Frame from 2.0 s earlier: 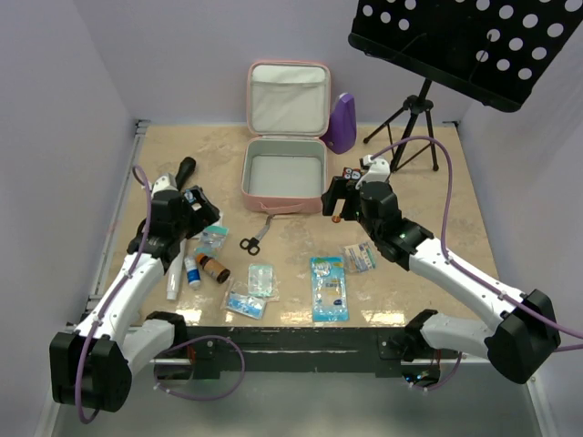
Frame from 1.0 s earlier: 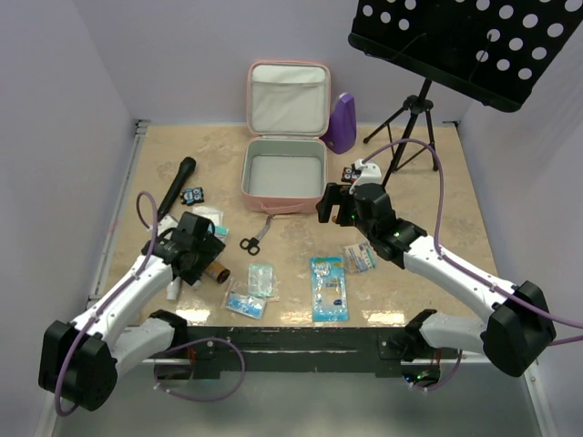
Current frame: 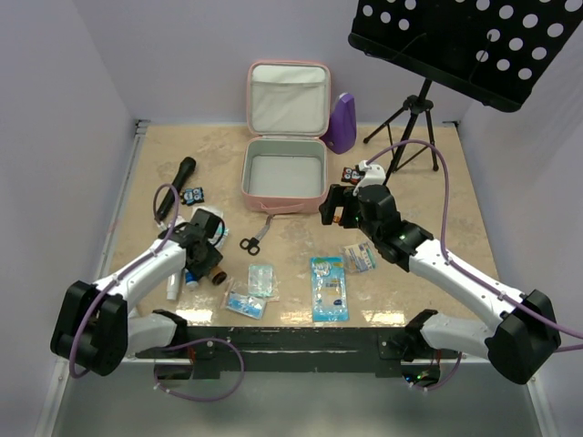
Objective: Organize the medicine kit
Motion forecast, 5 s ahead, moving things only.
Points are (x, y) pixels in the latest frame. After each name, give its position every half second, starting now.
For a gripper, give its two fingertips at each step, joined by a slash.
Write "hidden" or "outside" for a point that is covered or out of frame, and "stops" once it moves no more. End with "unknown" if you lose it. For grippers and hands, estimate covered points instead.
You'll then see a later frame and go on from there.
brown medicine bottle: (212, 270) (228, 222) (264, 172) (293, 163) (307, 169) (313, 171) stops
robot's left gripper: (205, 272)/(215, 263) (216, 217)/(227, 210) (265, 163)/(277, 162) (288, 161)/(299, 161) (304, 169)/(314, 169) (312, 168)/(322, 166) (303, 163)/(321, 160) (220, 189)/(243, 182) (165, 244)/(190, 229) (180, 259)/(203, 248) (168, 257)/(192, 241)
robot's right gripper: (321, 207)/(350, 206) (320, 200)/(350, 200) (317, 194)/(347, 195) (323, 191)/(353, 193) (325, 197)/(356, 198) (328, 202)/(358, 205) (329, 201)/(359, 204) (328, 211)/(357, 213) (325, 218)/(353, 219) (325, 221)/(353, 222) (319, 225)/(345, 224)

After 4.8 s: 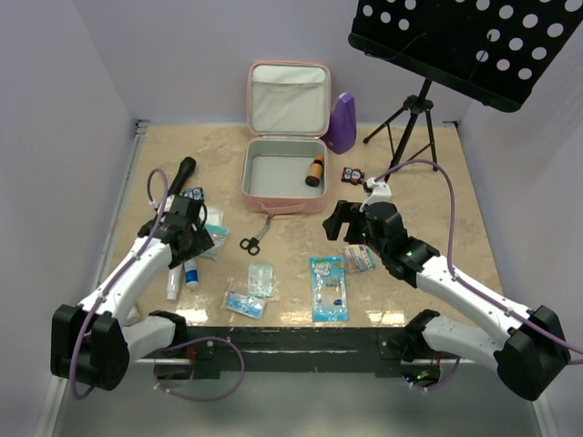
small white bottle with blue label: (191, 271) (191, 271) (191, 271) (191, 271) (191, 271) (195, 270) (217, 226) (262, 177) (268, 165) (273, 166) (275, 167)
robot's left gripper: (181, 260)/(205, 247) (162, 250)/(186, 234) (189, 261)/(212, 249) (182, 278)/(203, 263) (181, 280)/(201, 268) (189, 274)/(199, 269) (204, 237)/(212, 232) (274, 165)/(282, 163) (268, 164)/(275, 163) (261, 164)/(282, 161) (172, 206)/(196, 193)
robot's right gripper: (324, 223)/(351, 223) (316, 228)/(342, 226) (315, 228)/(340, 225) (314, 228)/(339, 225) (314, 227)/(339, 223) (313, 227)/(338, 224) (312, 221)/(337, 218) (314, 219)/(340, 216) (316, 218)/(343, 215) (315, 217)/(342, 214) (311, 220)/(337, 216)

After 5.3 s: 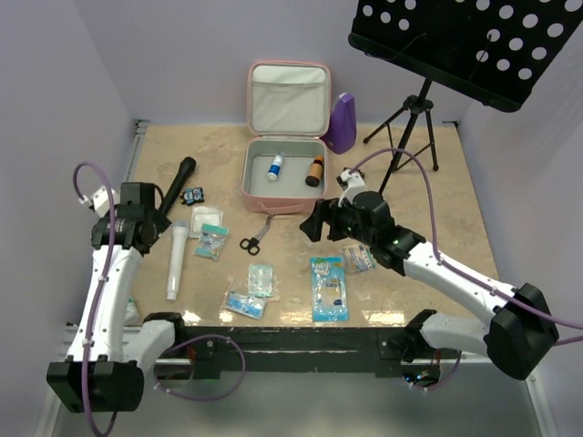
robot's left gripper: (129, 255)/(154, 229) (114, 292)/(132, 263) (116, 287)/(137, 261) (107, 279)/(133, 255) (132, 218)/(160, 195) (174, 220)/(204, 221) (164, 219)/(194, 216) (170, 216)/(200, 215) (176, 206)/(206, 209) (176, 206)/(206, 209) (162, 195)/(194, 197)
robot's right gripper: (301, 226)/(324, 220) (290, 235)/(313, 227) (289, 232)/(311, 223) (288, 231)/(308, 220) (292, 231)/(312, 220) (296, 223)/(319, 215) (296, 221)/(322, 214) (296, 218)/(322, 212) (291, 213)/(318, 208) (303, 193)/(332, 192) (308, 195)/(337, 197)

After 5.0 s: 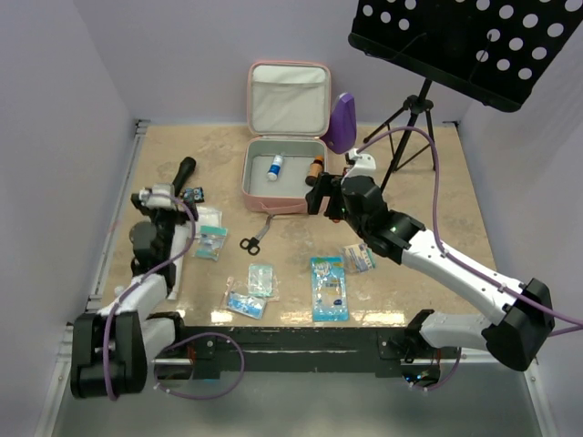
white bottle with green label: (126, 305) hidden hidden hidden hidden hidden hidden hidden hidden (167, 180) (231, 169)
robot's left gripper: (158, 189)/(191, 191) (91, 206)/(132, 200) (87, 216)/(124, 204) (101, 256)/(132, 240) (89, 275)/(122, 262) (111, 297)/(140, 290) (119, 311)/(143, 306) (121, 309)/(140, 305) (110, 272)/(129, 269) (165, 174)/(182, 177) (232, 164)/(245, 169)
robot's right gripper: (308, 195)/(337, 197) (312, 205)/(340, 204) (307, 210)/(334, 207) (298, 211)/(326, 208) (295, 213)/(323, 211) (296, 208)/(324, 206) (298, 210)/(325, 208) (300, 213)/(328, 211) (300, 213)/(329, 210) (302, 210)/(330, 208) (310, 205)/(340, 204)

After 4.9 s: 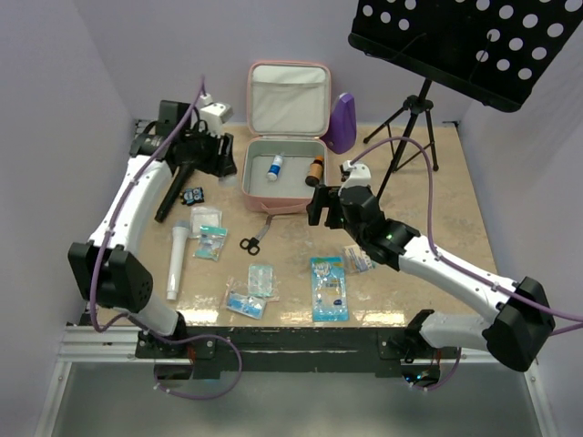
brown medicine bottle: (315, 170) (315, 170) (311, 170) (303, 170) (303, 170) (309, 171) stops
small white bottle with blue label: (275, 167) (275, 167) (277, 168) (281, 171) (290, 174) stops
white bottle with green label: (226, 170) (247, 165) (258, 164) (265, 165) (276, 171) (280, 175) stops
robot's left gripper: (221, 164)/(235, 169) (246, 159)/(258, 165) (253, 155)/(264, 162) (258, 159)/(270, 166) (275, 167)/(287, 172) (268, 160)/(290, 171) (225, 144)/(254, 155) (180, 189)/(212, 196) (183, 193)/(215, 199) (173, 192)/(205, 194) (177, 207)/(208, 209)
robot's right gripper: (308, 207)/(337, 205) (310, 206)/(340, 207) (305, 210)/(334, 210) (299, 201)/(328, 201) (299, 201)/(328, 201) (300, 200)/(329, 200) (303, 197)/(332, 198) (305, 199)/(335, 197) (310, 199)/(340, 199) (308, 245)/(335, 248) (315, 272)/(343, 278)

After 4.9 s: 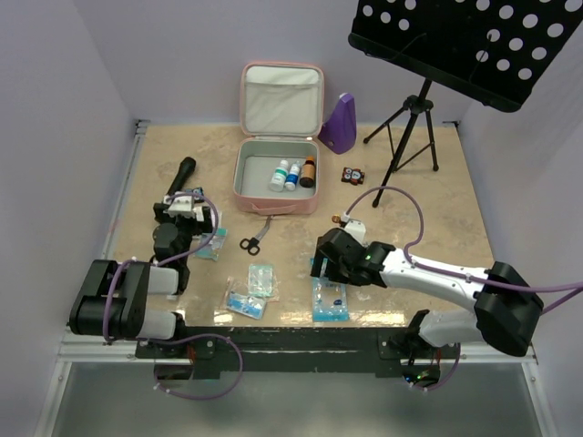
long blue plastic packet: (329, 289) (326, 288) (318, 286) (313, 276) (303, 254) (289, 230) (289, 195) (281, 188) (275, 175) (276, 164) (274, 168)
robot's left gripper: (177, 203)/(208, 206) (182, 218)/(211, 223) (177, 203)/(208, 207) (176, 204)/(207, 206) (176, 204)/(207, 206) (176, 204)/(207, 206) (176, 204)/(206, 206) (160, 192)/(194, 191) (196, 191)/(223, 186) (182, 192)/(210, 182) (188, 198)/(214, 189)
robot's right gripper: (314, 271)/(341, 276) (319, 282)/(346, 288) (322, 284)/(325, 285) (325, 278)/(325, 278) (308, 250)/(308, 250) (298, 226)/(298, 226) (298, 191)/(299, 191) (291, 186)/(291, 186) (282, 173)/(282, 173) (280, 146)/(281, 146) (279, 159)/(279, 159)

